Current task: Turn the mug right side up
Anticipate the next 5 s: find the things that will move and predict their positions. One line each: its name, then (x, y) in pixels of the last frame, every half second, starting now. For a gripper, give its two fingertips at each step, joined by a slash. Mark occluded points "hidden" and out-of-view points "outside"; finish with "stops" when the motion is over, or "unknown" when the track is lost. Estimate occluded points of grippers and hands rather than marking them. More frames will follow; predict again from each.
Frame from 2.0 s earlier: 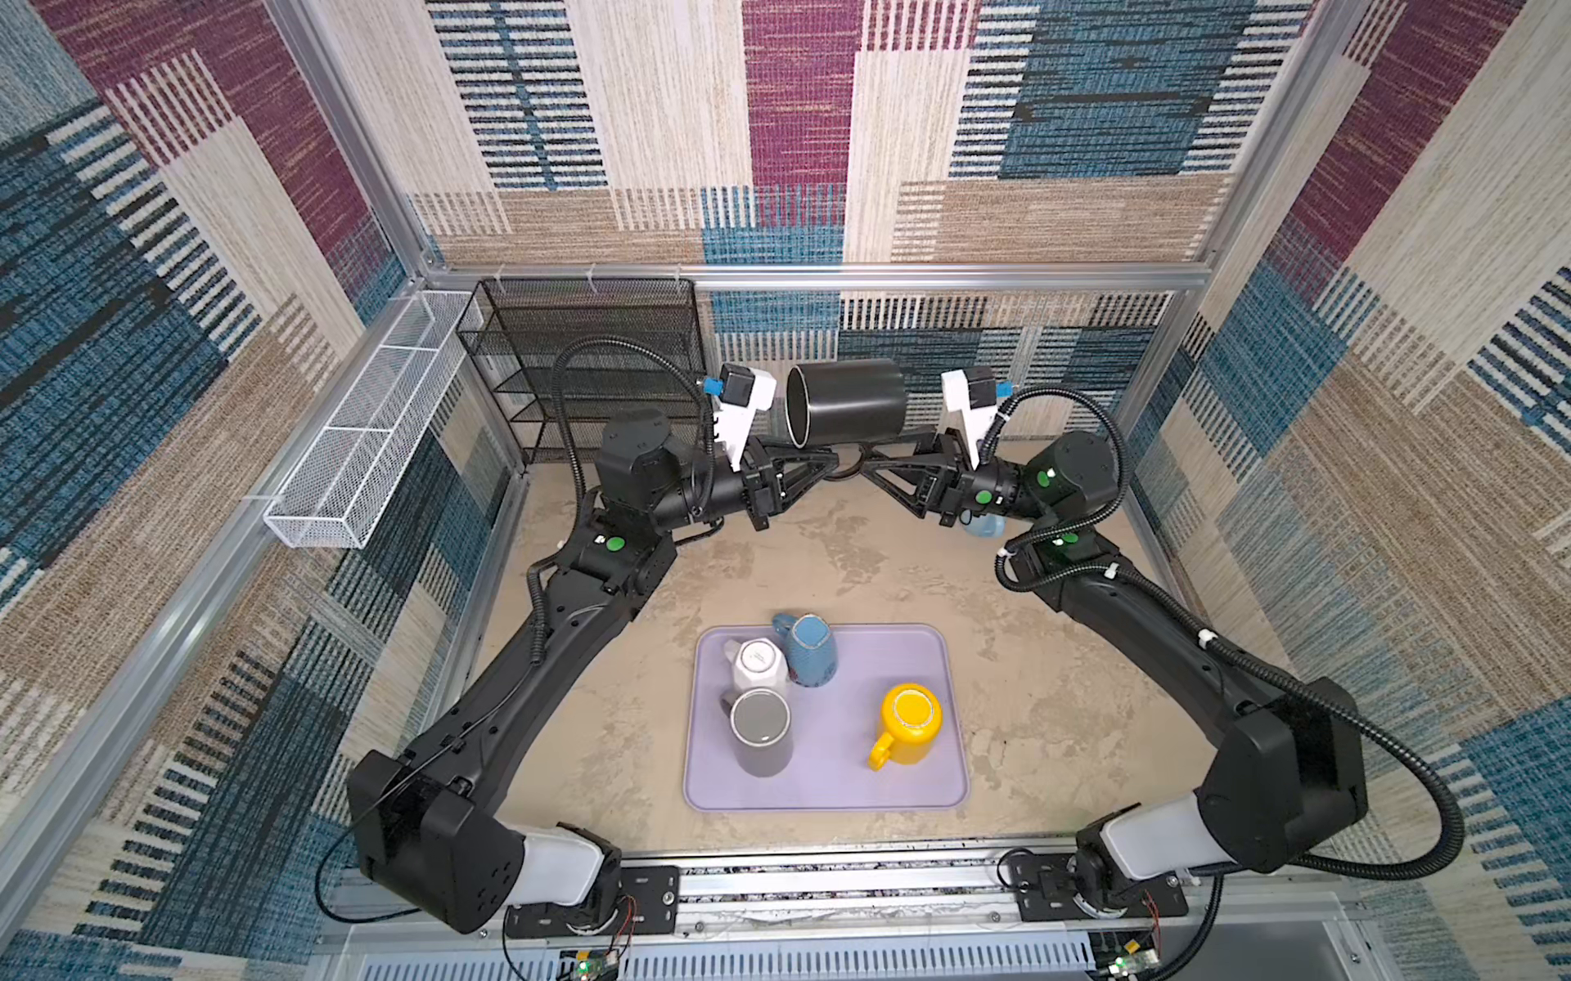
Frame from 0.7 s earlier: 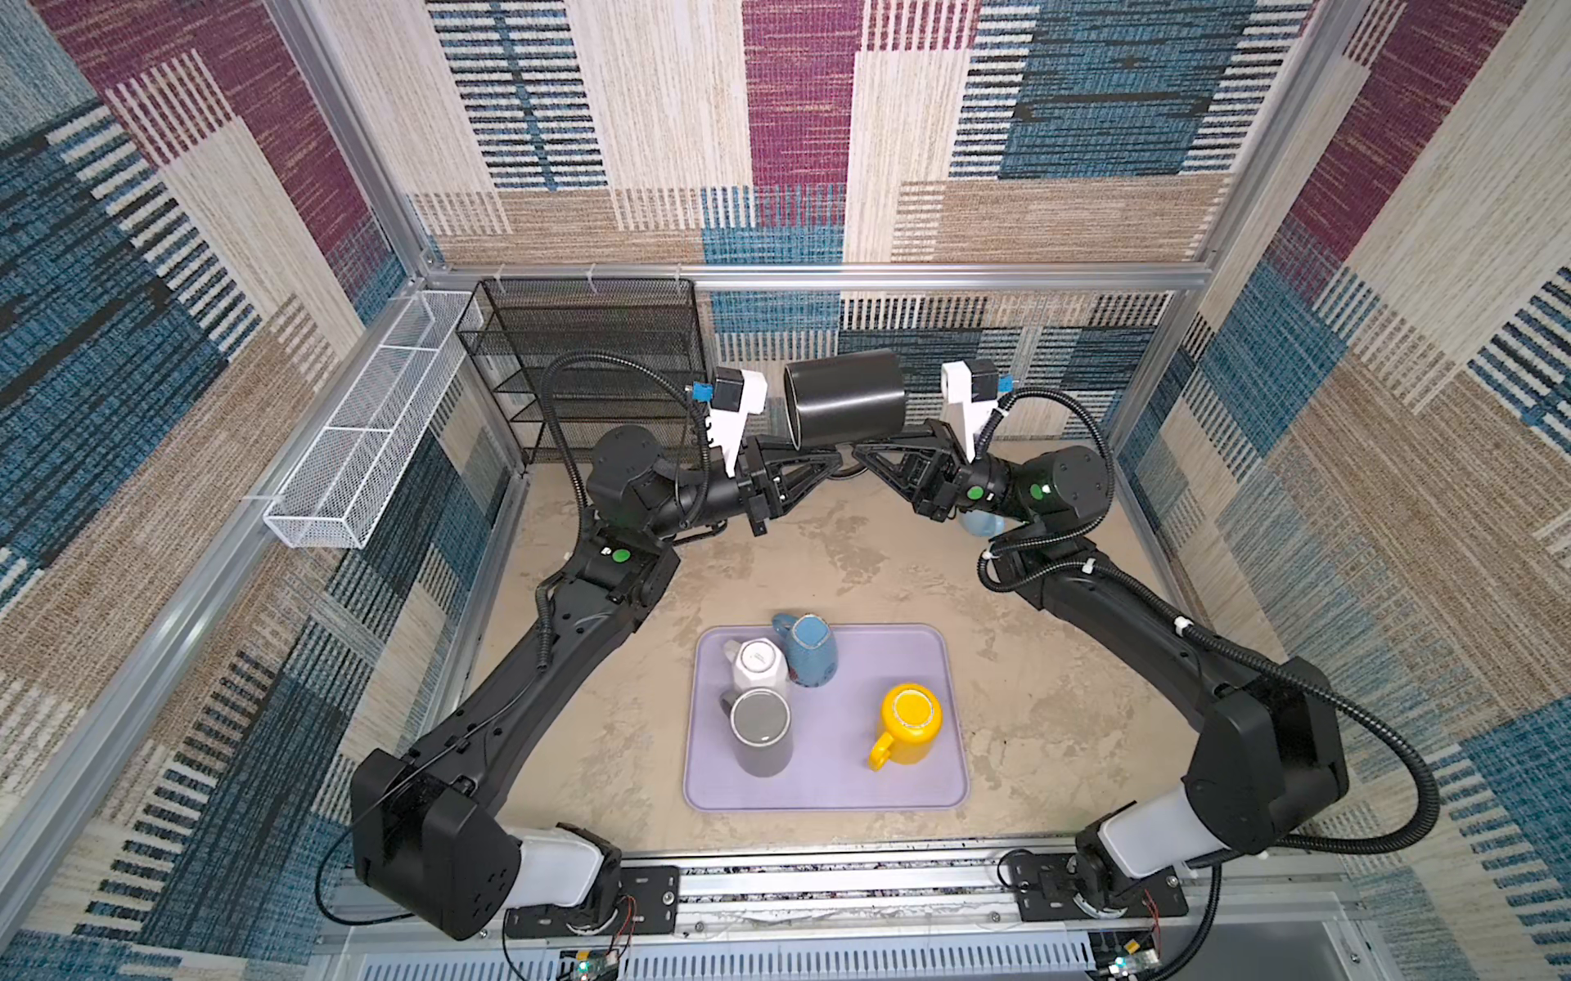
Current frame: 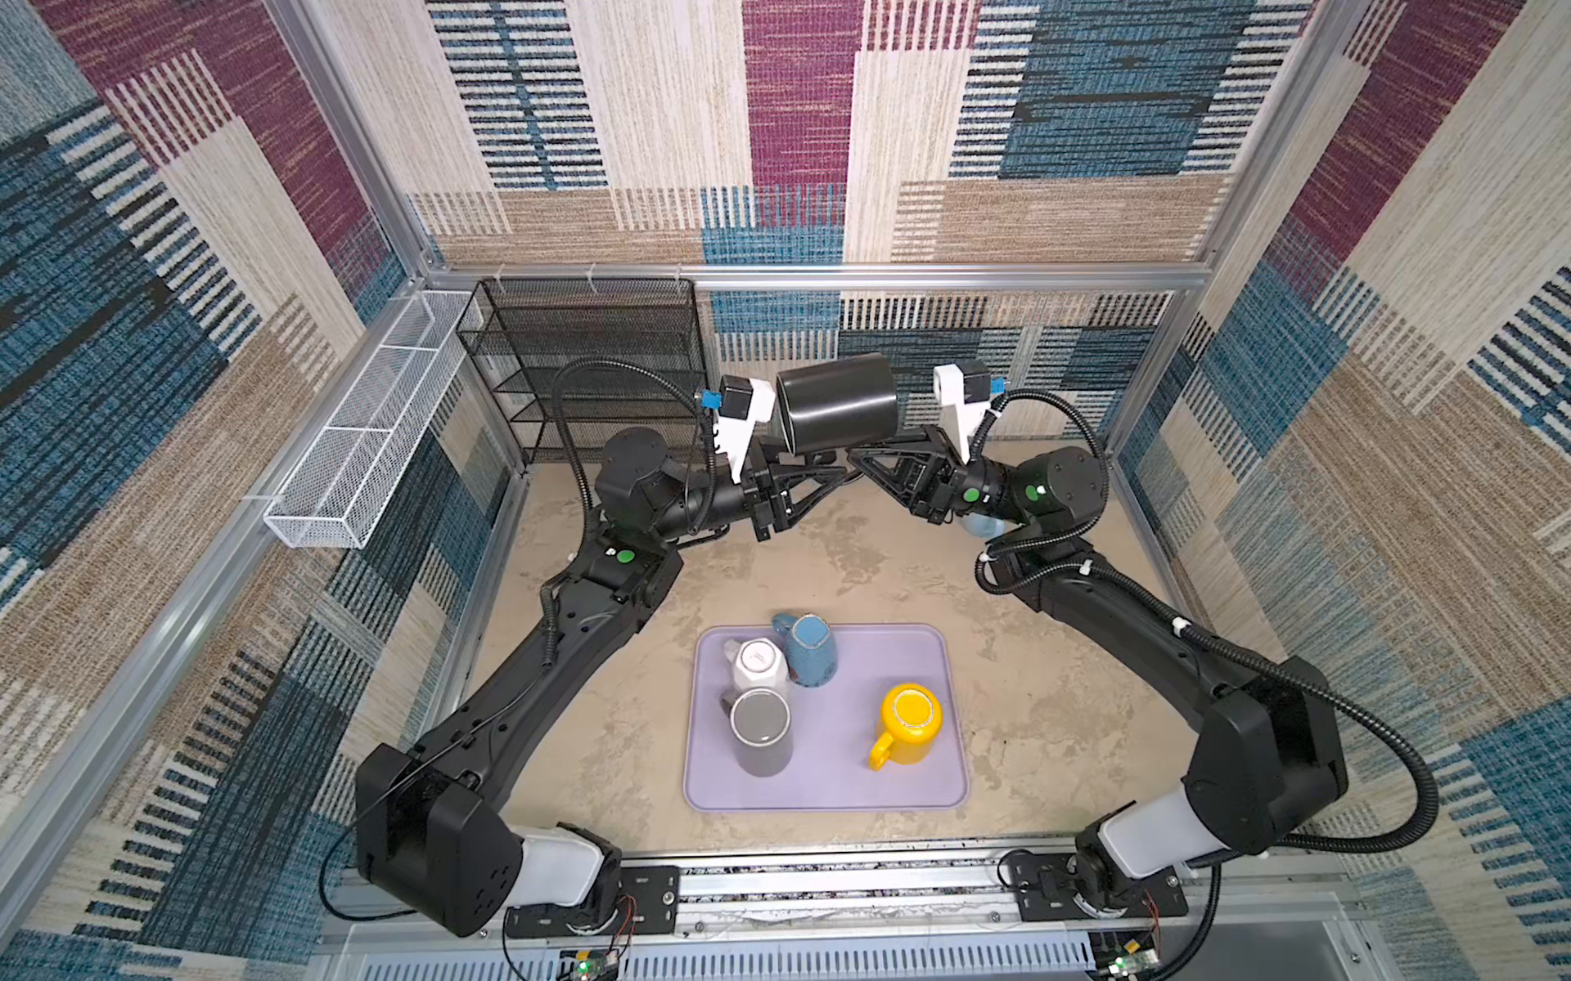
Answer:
black mug: (837, 405) (839, 409) (842, 417) (854, 428) (882, 451) (902, 477) (918, 489) (927, 501) stops
robot's left gripper: (833, 453)/(843, 471) (830, 452)/(849, 485) (812, 477)/(838, 510) (802, 502)/(830, 533) (795, 523)/(825, 548) (787, 533)/(818, 555) (784, 537)/(817, 558) stops
robot's right gripper: (851, 452)/(849, 445) (849, 452)/(848, 446) (844, 450)/(844, 446) (870, 464)/(874, 462) (892, 482)/(899, 482) (908, 503)/(917, 504) (921, 505)/(930, 506) (931, 517)/(940, 517) (931, 524)/(940, 524) (926, 522)/(940, 521) (921, 515)/(951, 514)

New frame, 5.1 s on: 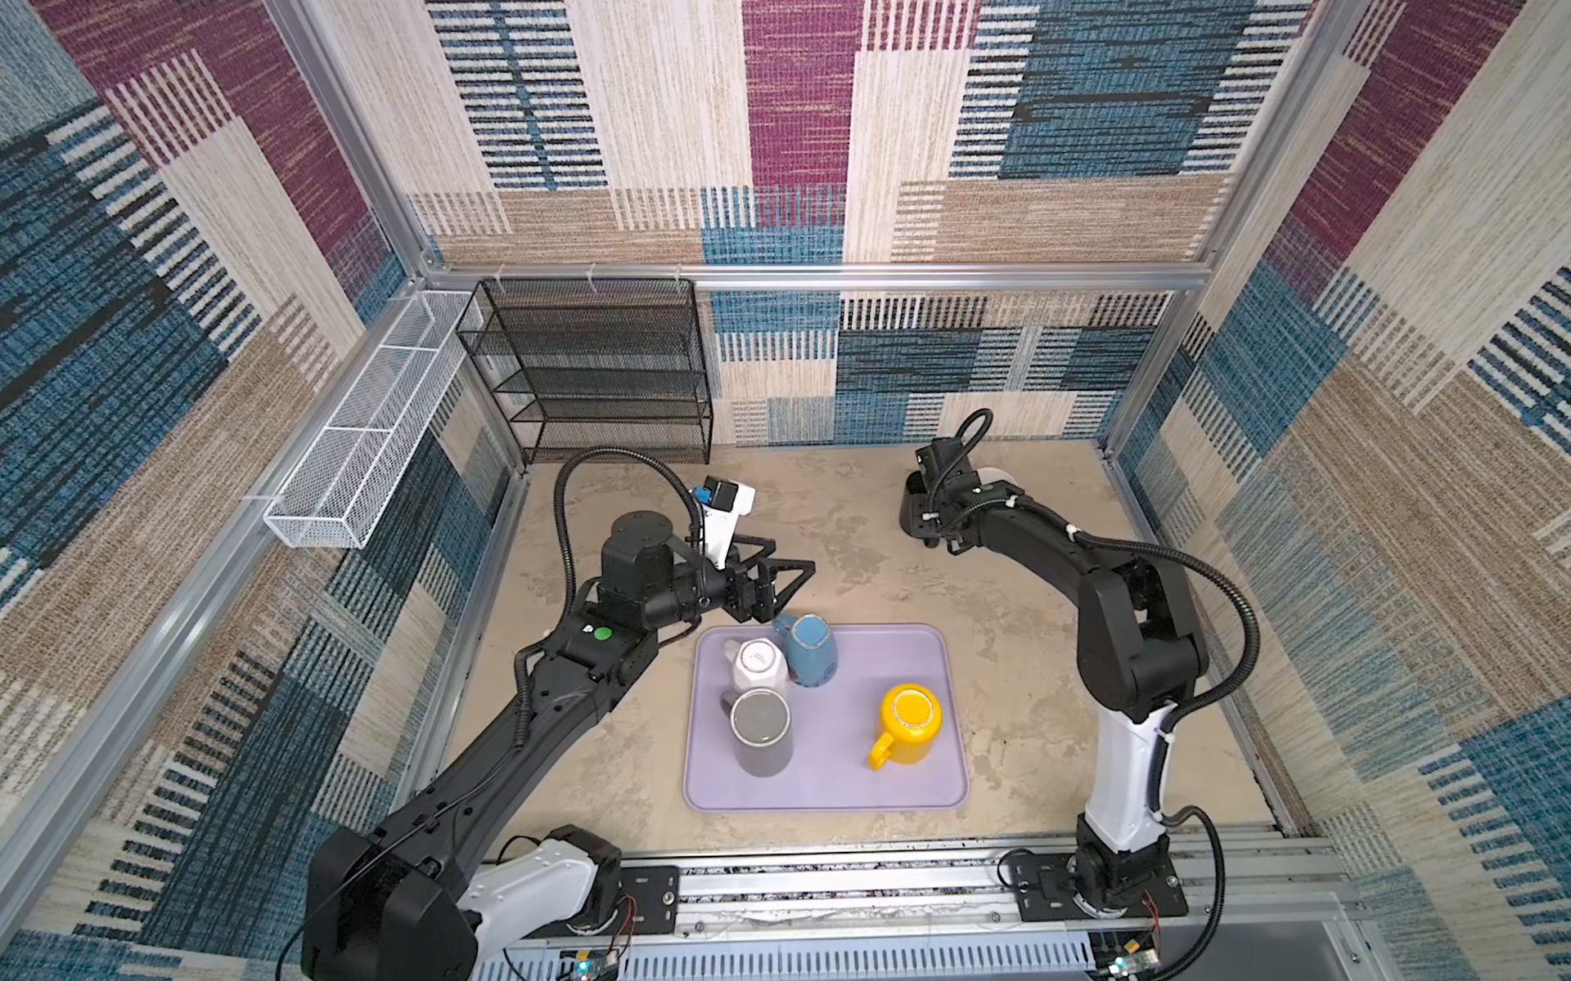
robot's left gripper: (777, 546)/(813, 567) (771, 549)/(812, 572) (773, 552)/(817, 574) (789, 590)/(834, 619) (811, 660)/(854, 698) (827, 692)/(866, 731) (859, 725)/(900, 765) (870, 725)/(912, 762) (869, 728)/(905, 761) (872, 733)/(904, 763) (877, 739)/(899, 759)
robot's right gripper: (922, 516)/(952, 515) (918, 498)/(945, 498) (898, 480)/(922, 478) (908, 483)/(931, 483) (909, 483)/(932, 484) (910, 482)/(933, 482) (914, 479)/(936, 480) (919, 479)/(940, 479) stops

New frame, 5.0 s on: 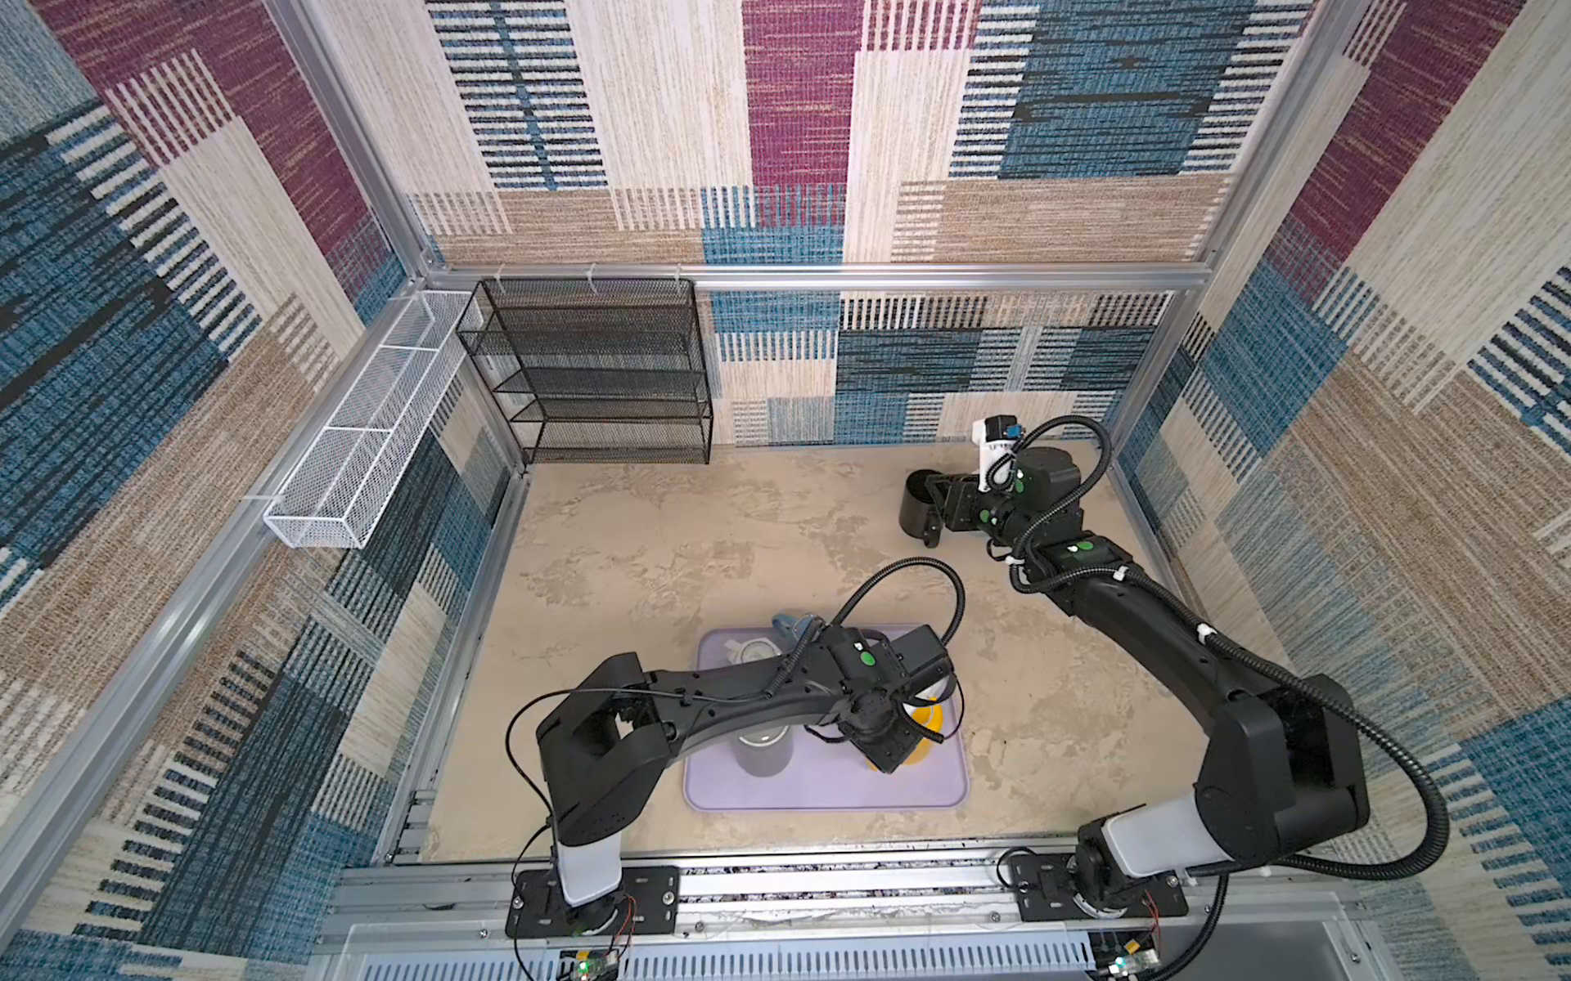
yellow mug: (911, 723) (913, 723) (915, 721) (912, 713) (912, 681) (904, 639) (885, 594) (853, 538) (824, 477) (821, 428) (830, 400)
robot's left gripper: (878, 740)/(897, 758) (881, 744)/(893, 755) (881, 740)/(889, 747) (884, 733)/(892, 740) (879, 682)/(887, 689) (881, 651)/(889, 658) (860, 609)/(868, 614) (829, 557)/(837, 561) (801, 502)/(808, 504) (797, 457)/(804, 459) (805, 431)/(811, 433)
robot's right gripper: (928, 480)/(946, 480) (929, 479)/(947, 479) (930, 479)/(947, 479) (931, 481)/(948, 481) (936, 483)/(953, 484) (942, 486)/(959, 486) (947, 490)/(964, 490) (936, 492)/(952, 493) (918, 490)/(930, 489) (902, 483)/(907, 477) (875, 465)/(875, 452)

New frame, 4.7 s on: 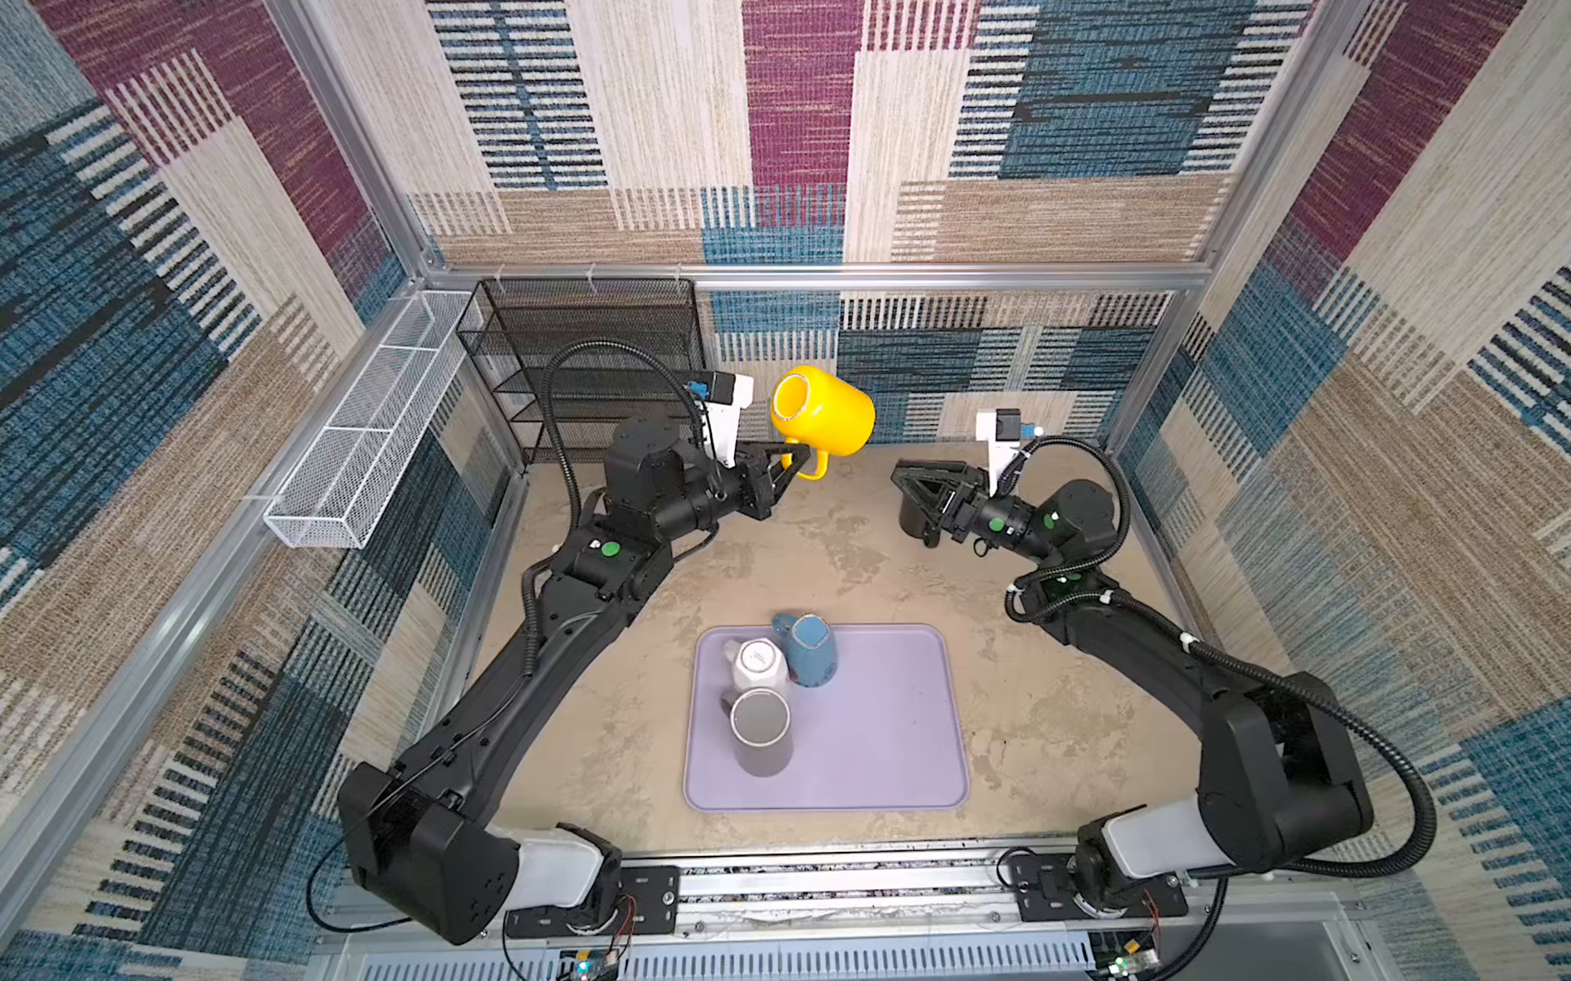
robot's left gripper: (799, 447)/(807, 449) (808, 429)/(814, 431) (815, 430)/(820, 434) (815, 429)/(819, 433) (815, 429)/(819, 433) (814, 428)/(818, 432) (813, 426)/(817, 429) (813, 429)/(820, 435) (807, 428)/(829, 446) (803, 433)/(827, 451) (805, 457)/(829, 472)
robot's right gripper: (894, 473)/(897, 465) (871, 464)/(870, 449) (856, 462)/(849, 443) (843, 453)/(833, 442) (844, 441)/(831, 434) (841, 433)/(831, 429) (837, 433)/(835, 432) (842, 438)/(837, 436) (850, 443)/(845, 439) (846, 453)/(844, 449) (844, 466)/(844, 464)

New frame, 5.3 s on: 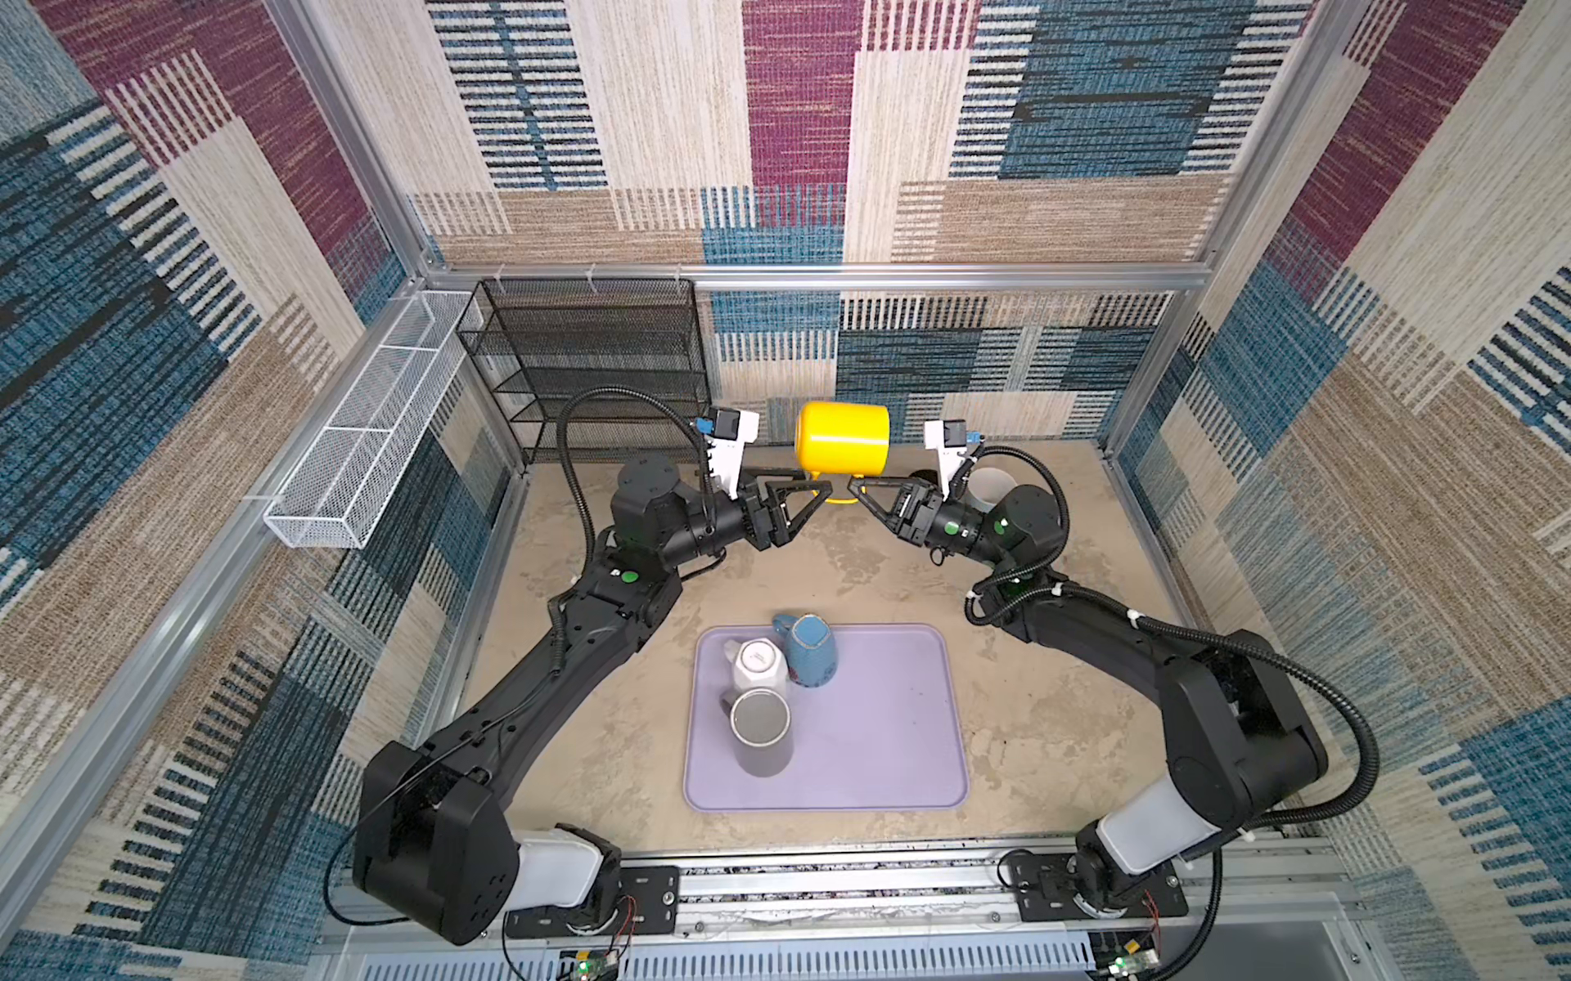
yellow mug: (842, 441) (854, 468) (853, 480) (860, 477) (864, 471) (864, 472) (865, 480) (869, 490) stops
robot's left gripper: (804, 473)/(828, 486) (793, 491)/(820, 504) (787, 505)/(814, 517) (785, 512)/(812, 525) stops
robot's right gripper: (852, 482)/(853, 480) (865, 505)/(867, 505) (861, 511)/(864, 513) (867, 504)/(872, 507) (868, 494)/(876, 497) (870, 490)/(879, 491) (873, 497)/(882, 497) (876, 510)/(885, 509) (873, 519)/(882, 518) stops

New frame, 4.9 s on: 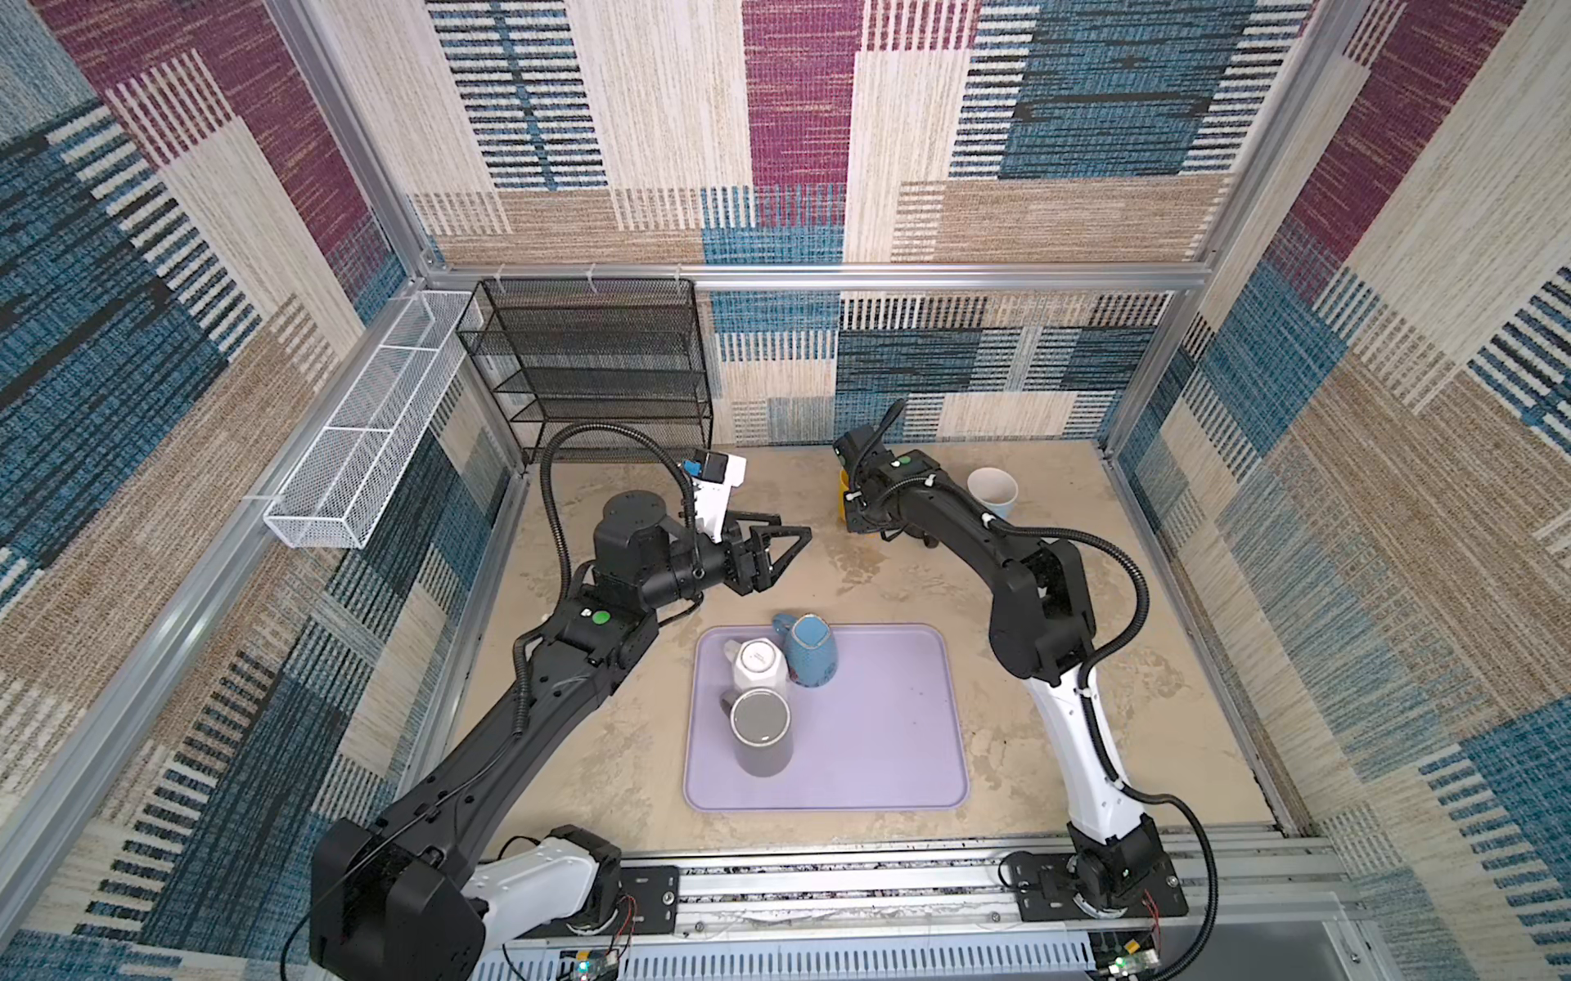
blue mug: (808, 647) (808, 647) (808, 647) (808, 647) (808, 647) (811, 649) (822, 655) (841, 663) (854, 674) stops
robot's left gripper: (781, 520)/(809, 533) (778, 526)/(807, 539) (768, 536)/(799, 546) (760, 571)/(793, 574) (771, 607)/(807, 609) (790, 621)/(827, 627) (816, 621)/(853, 632) (845, 622)/(879, 635) (877, 635)/(906, 652) (841, 613)/(873, 632) (811, 609)/(844, 627)
robot's right gripper: (868, 518)/(883, 516) (864, 513)/(885, 510) (866, 501)/(888, 499) (854, 502)/(873, 500) (853, 519)/(869, 517) (855, 528)/(871, 525) (857, 531)/(873, 528) (882, 562)/(897, 559) (899, 595)/(911, 593) (868, 587)/(877, 584) (840, 602)/(848, 598)

